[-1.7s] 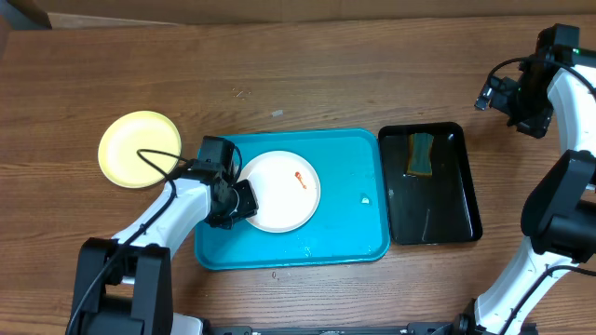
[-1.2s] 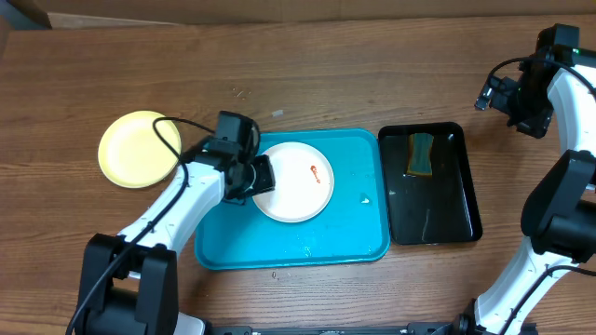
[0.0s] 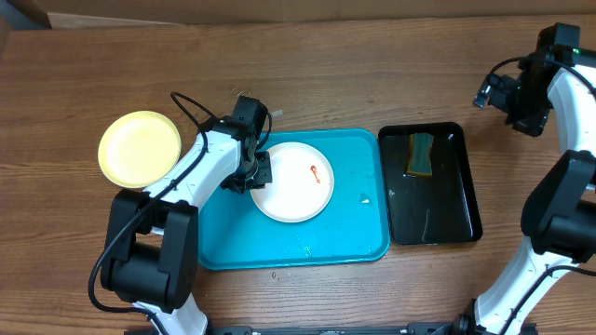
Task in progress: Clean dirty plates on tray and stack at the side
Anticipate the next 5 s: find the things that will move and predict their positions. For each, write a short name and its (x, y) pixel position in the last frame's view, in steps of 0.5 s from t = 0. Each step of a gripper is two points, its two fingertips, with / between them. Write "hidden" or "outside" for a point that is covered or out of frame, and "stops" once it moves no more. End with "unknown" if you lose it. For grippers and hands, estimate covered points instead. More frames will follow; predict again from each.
green and yellow sponge: (420, 154) hidden hidden hidden (423, 166) (422, 162) (424, 163) (428, 163) stops
robot's left gripper: (249, 185)/(258, 184) (250, 185)/(260, 184) (251, 184)/(262, 182) (251, 184)/(262, 183) (250, 185)/(262, 184) (250, 186)/(263, 184) (256, 184)/(258, 184) (255, 186)/(260, 185) (258, 187)/(261, 186) (261, 185)/(262, 185) (263, 184)/(263, 184)
robot's right gripper: (472, 105)/(510, 127) (438, 118)/(463, 129) (410, 157)/(433, 160) (421, 178)/(423, 178) (406, 156)/(437, 159) (409, 151)/(430, 153) (421, 161)/(422, 161) (430, 156)/(430, 156) (432, 153)/(432, 153) (434, 157)/(434, 157) (431, 159)/(431, 159)

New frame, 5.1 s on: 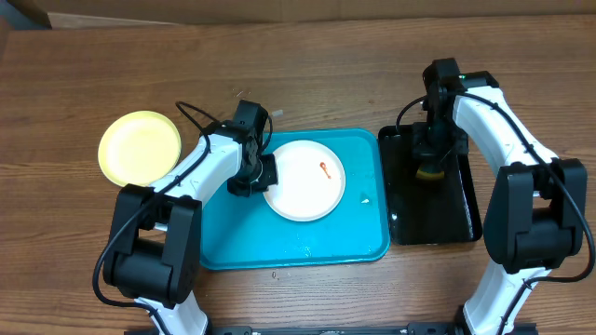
green and yellow sponge: (430, 163) (437, 155) (399, 152) hidden hidden (329, 168) (330, 173) (320, 178) (310, 182) (324, 171) (389, 141)
robot's right gripper: (431, 159)/(431, 159) (437, 150)/(437, 150) (396, 152)/(396, 152) (323, 166)/(323, 166) (332, 155)/(332, 155) (337, 159)/(337, 159) (335, 165)/(336, 165) (335, 165)/(335, 165) (334, 174)/(334, 174) (294, 189)/(294, 189) (388, 141)/(388, 141)

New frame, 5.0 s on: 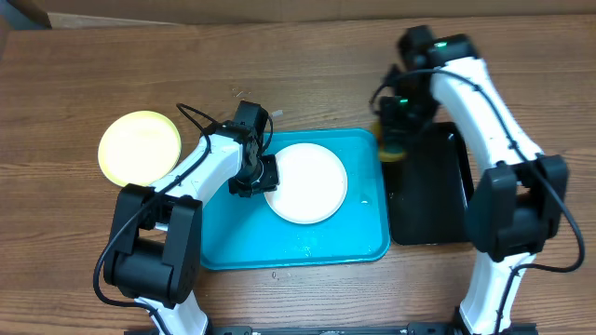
white plate: (305, 183) (305, 183) (305, 183) (302, 177) (309, 168) (357, 150) (425, 143) (445, 153) (423, 155) (291, 129) (153, 115)
green and yellow sponge: (389, 141) (430, 152) (427, 155) (428, 154) (428, 154) (428, 154) hidden hidden hidden (428, 154) (428, 154)
robot's left gripper: (260, 190)/(273, 188) (259, 189)/(275, 186) (257, 189)/(275, 185) (266, 189)/(266, 189) (258, 164)/(258, 164) (284, 119)/(284, 119) (390, 133)/(390, 133) (425, 128)/(425, 128) (386, 146)/(387, 146) (243, 110)/(243, 110) (107, 151)/(107, 151)
robot's right gripper: (388, 141)/(388, 141) (429, 148)/(430, 148) (426, 142)/(443, 146) (477, 111)/(518, 133) (489, 112)/(529, 136) stops

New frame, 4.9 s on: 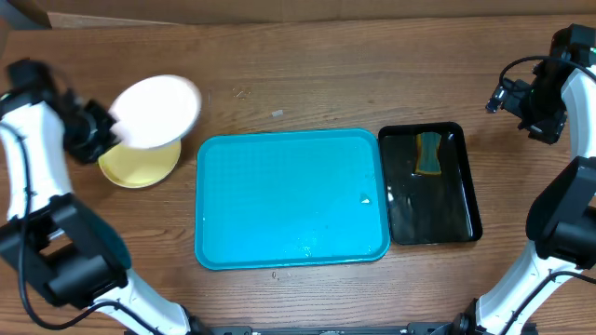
white plate: (155, 112) (148, 127) (141, 143) (138, 149) stops
robot's left gripper: (120, 140)/(120, 140) (102, 170)/(106, 163) (126, 155)/(143, 135) (197, 124)/(234, 111) (241, 127)/(280, 122) stops
robot's right gripper: (489, 112)/(529, 136) (489, 112)/(529, 136) (489, 112)/(529, 136) (489, 112)/(529, 136) (488, 112)/(529, 135) (514, 66)/(568, 90) (517, 134)/(593, 134) (535, 191)/outside (475, 182)/(533, 169) (448, 181)/(494, 176) (426, 194)/(476, 184)

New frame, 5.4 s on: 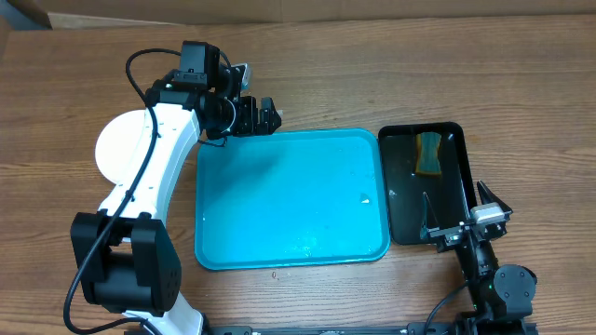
robot's left gripper: (241, 127)/(279, 122) (241, 127)/(279, 122) (236, 115)/(276, 113) (142, 132)/(208, 140) (145, 204)/(204, 208) (137, 182)/(199, 188) (157, 185)/(208, 186) (168, 198)/(216, 196) stops

